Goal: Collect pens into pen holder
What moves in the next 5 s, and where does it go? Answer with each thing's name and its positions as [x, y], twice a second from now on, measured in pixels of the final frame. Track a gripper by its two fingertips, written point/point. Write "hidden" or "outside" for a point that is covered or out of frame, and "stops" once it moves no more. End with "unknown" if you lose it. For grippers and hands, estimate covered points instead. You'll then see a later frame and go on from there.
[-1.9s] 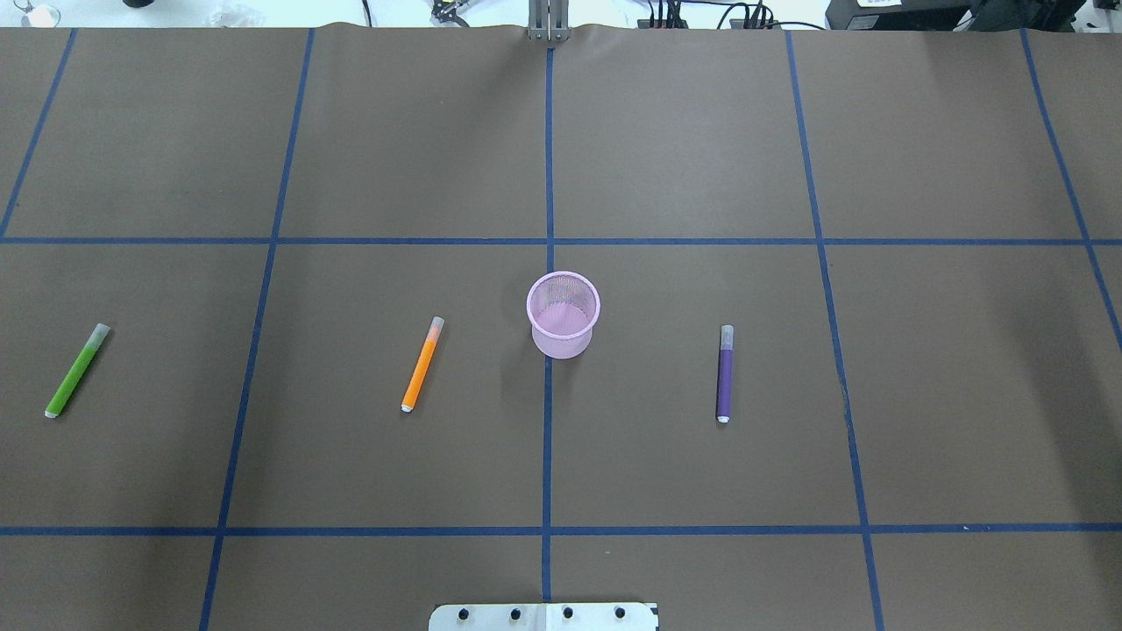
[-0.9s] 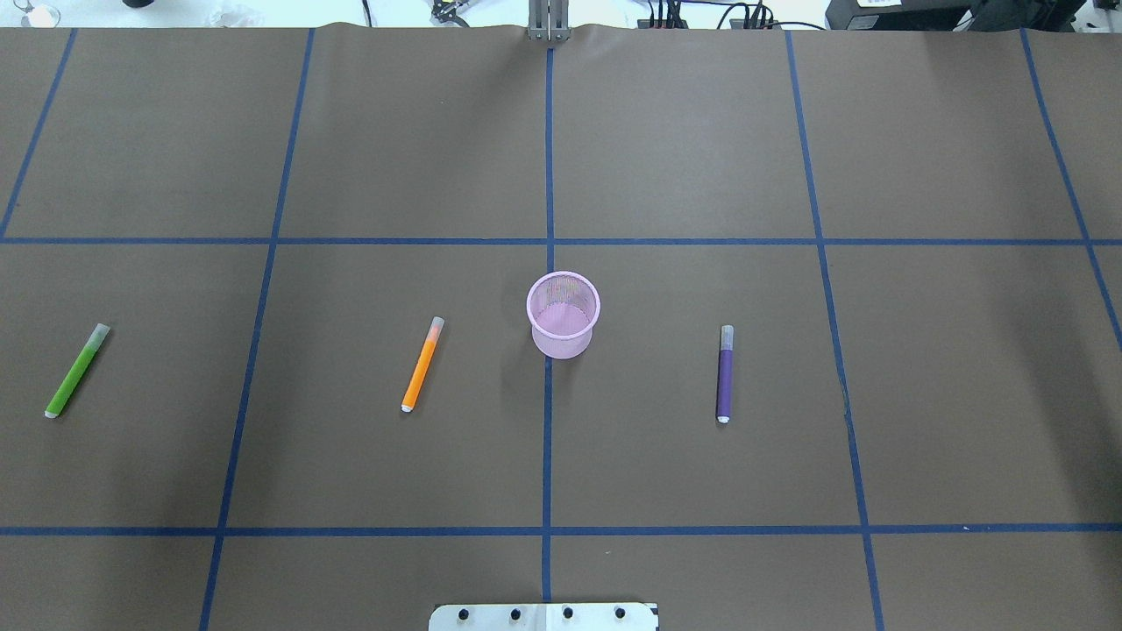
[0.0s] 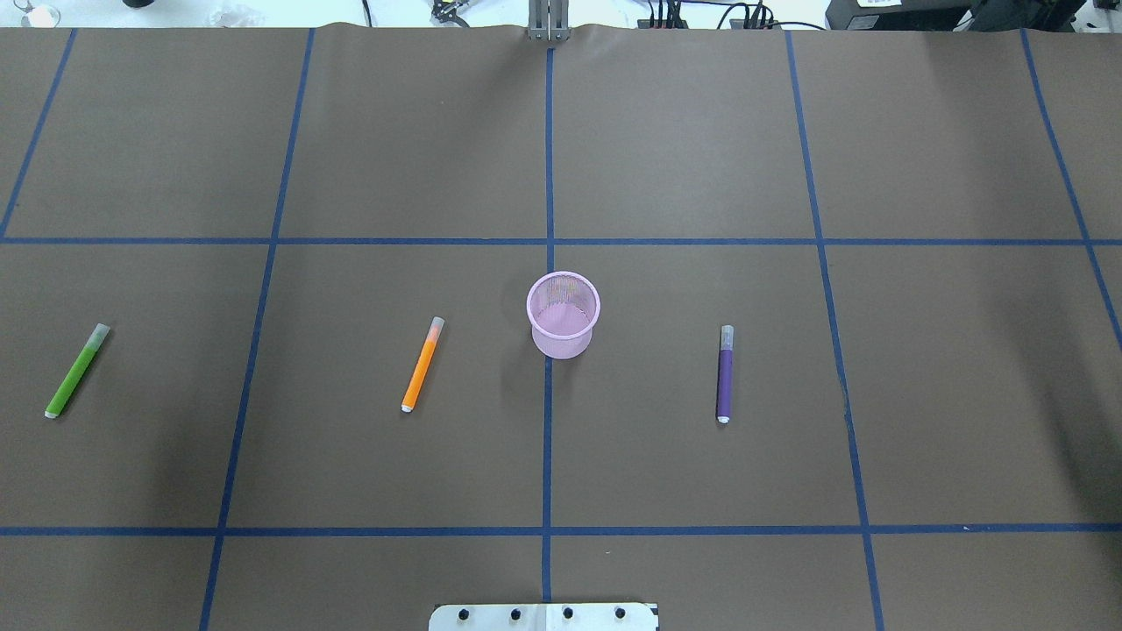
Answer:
green pen: [77, 372] [77, 372] [77, 372] [77, 372] [77, 372] [78, 371] [84, 365] [191, 286] [310, 217] [494, 213] [564, 239]
robot's left gripper: outside outside/[50, 296] [61, 327]/[109, 342] [82, 335]/[114, 345] [88, 337]/[111, 346] [89, 339]/[109, 347] [101, 337]/[111, 341] [171, 275]/[179, 280] [319, 170]/[328, 175] [501, 172]/[510, 179] [572, 201]/[582, 208]
robot's right gripper: outside outside outside outside outside outside outside outside outside stops

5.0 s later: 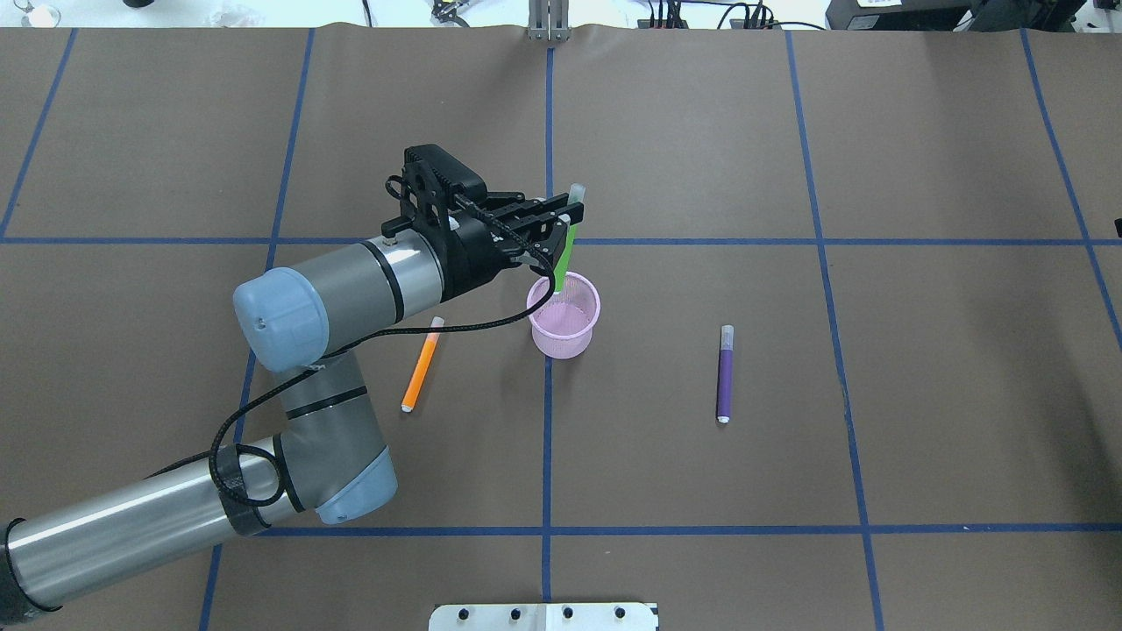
green pen: [566, 240] [570, 266] [570, 291] [570, 301] stops
robot's left gripper: [573, 202]/[582, 209] [574, 226]/[583, 232] [583, 225]/[612, 244] [533, 223]/[585, 259] [293, 180]/[345, 211] outside/[47, 188] outside outside stops
robot's right gripper: [1120, 227]/outside [1120, 227]/outside [1120, 228]/outside outside outside outside outside outside outside outside outside

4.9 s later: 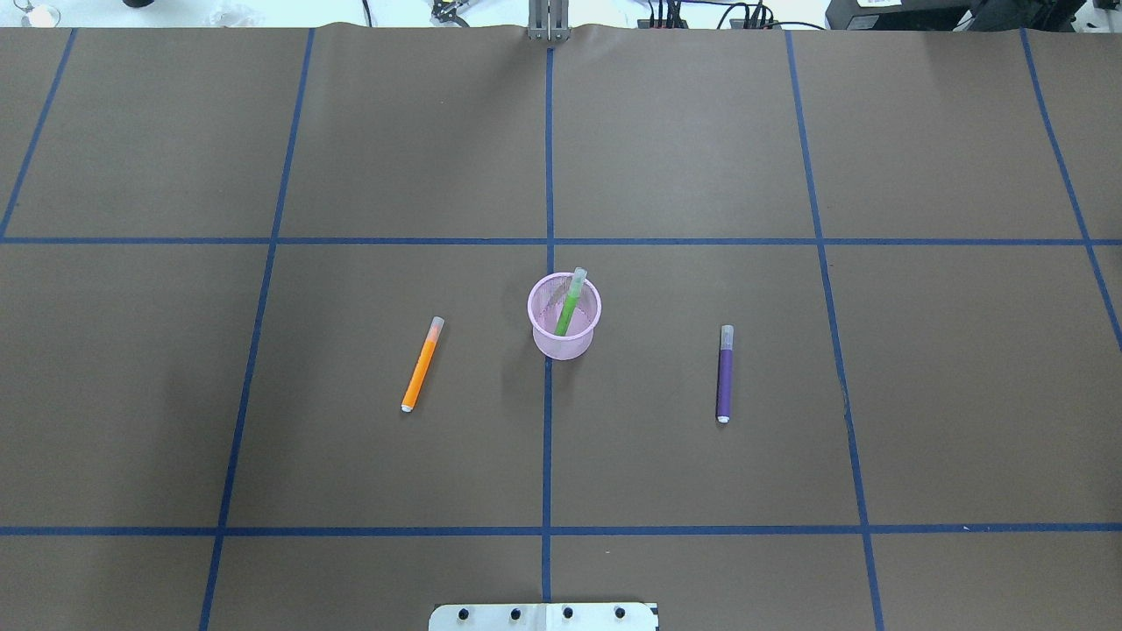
yellow pen: hidden hidden hidden hidden hidden hidden [1031, 137] [874, 137] [682, 172] [625, 206] [590, 239]
robot's right gripper: outside outside outside outside outside outside [1064, 116]/[1076, 113] [858, 104]/[868, 102] [667, 141]/[679, 141] [590, 193]/[603, 196] [589, 213]/[602, 215]

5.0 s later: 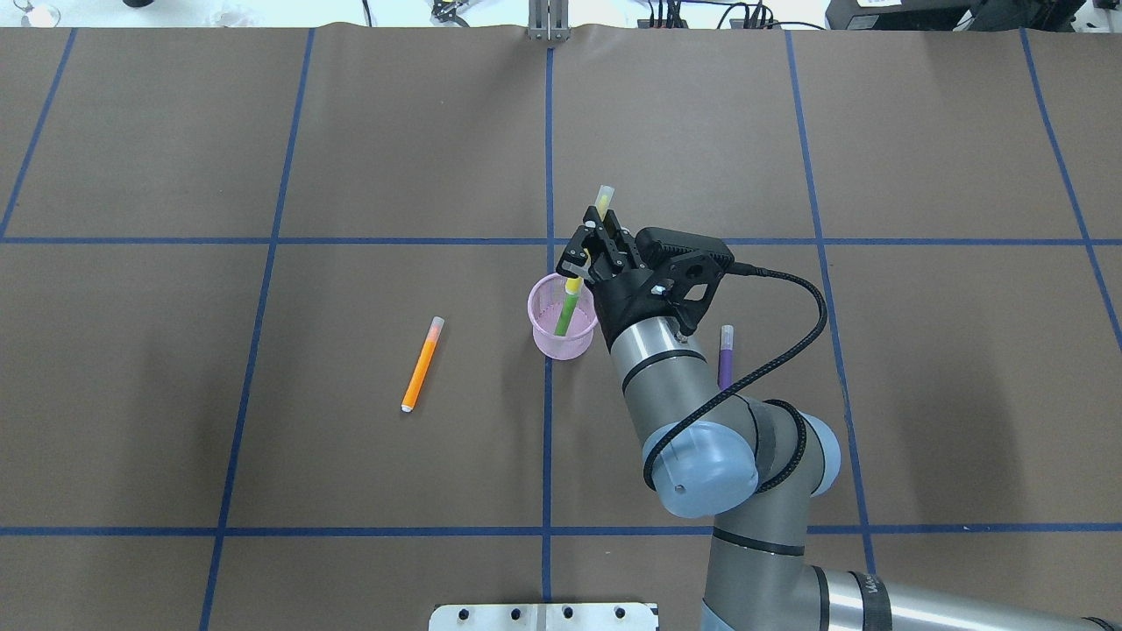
yellow pen: [589, 240] [590, 258] [583, 280] [568, 300] stops
robot's left gripper: outside outside outside outside [63, 171]/[122, 183] [244, 224]/[305, 235] [355, 296]/[416, 312] [406, 319]/[459, 335] [421, 321]/[456, 332] stops
robot's right gripper: [589, 213]/[603, 216] [596, 231]/[609, 233] [586, 246]/[614, 249] [571, 232]/[639, 241] [625, 184]/[691, 196] [723, 171]/[791, 173] [786, 171]/[853, 165] [795, 168]/[862, 161] stops

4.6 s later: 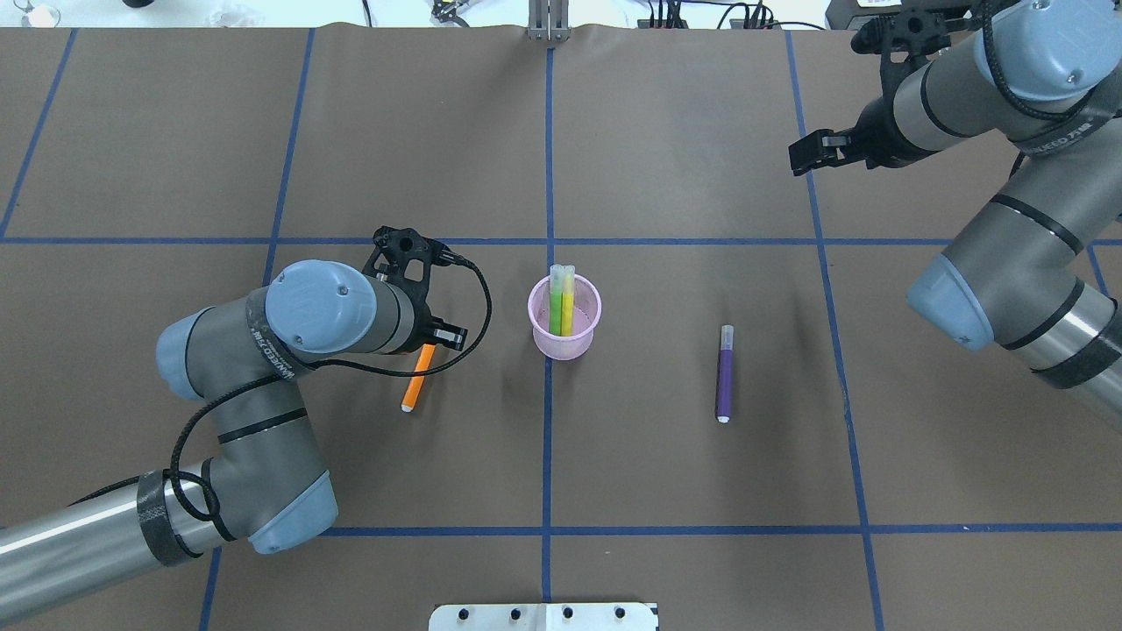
orange pen: [423, 365] [423, 365] [423, 365] [423, 365] [423, 365] [453, 332] [485, 296] [517, 261] [544, 261] [569, 264] [581, 274]
robot's left gripper: [423, 326]/[453, 335] [421, 328]/[449, 337] [425, 329]/[448, 336] [430, 333]/[448, 338] [429, 334]/[446, 339] [436, 333]/[446, 336] [460, 289]/[472, 293] [529, 222]/[540, 227] [581, 203]/[591, 209] [592, 225]/[602, 231] [594, 229]/[604, 235]

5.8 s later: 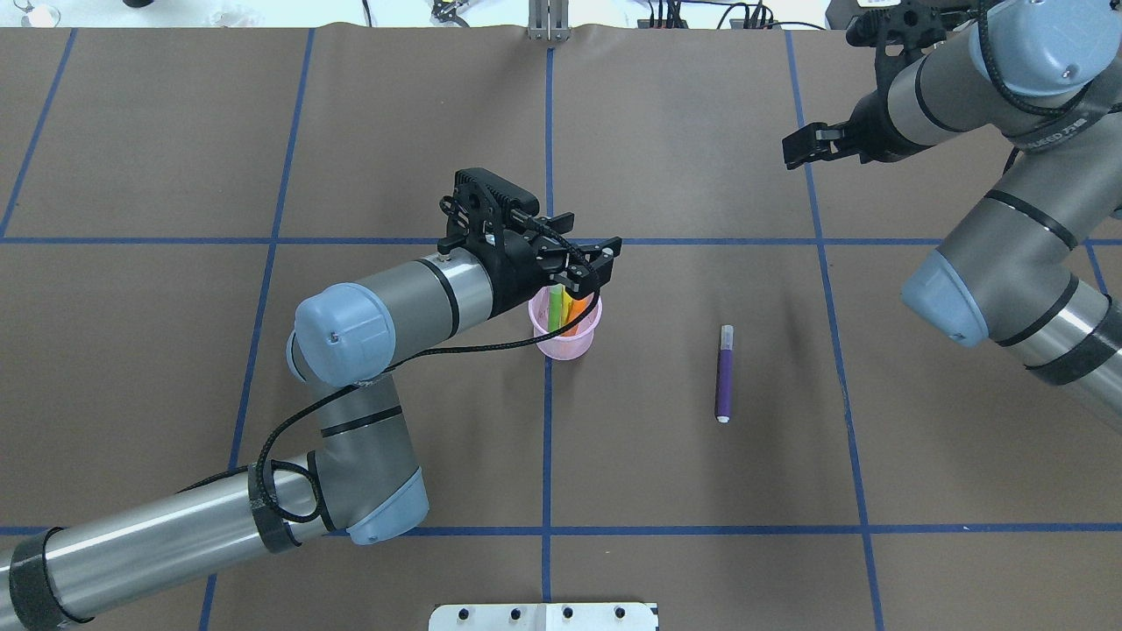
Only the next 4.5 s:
robot's left gripper: [579, 221]/[618, 242] [518, 210]/[577, 238] [339, 186]/[401, 208] [219, 185]/[280, 206] [206, 190]/[266, 214] stops
robot's right gripper: [790, 163]/[857, 157] [770, 170]/[838, 170] [709, 231]/[777, 235] [688, 292]/[754, 295] [695, 298]/[754, 303] [715, 301]/[767, 309] [715, 314]/[755, 322] [711, 330]/[745, 337] [716, 335]/[737, 339] [716, 323]/[728, 326]

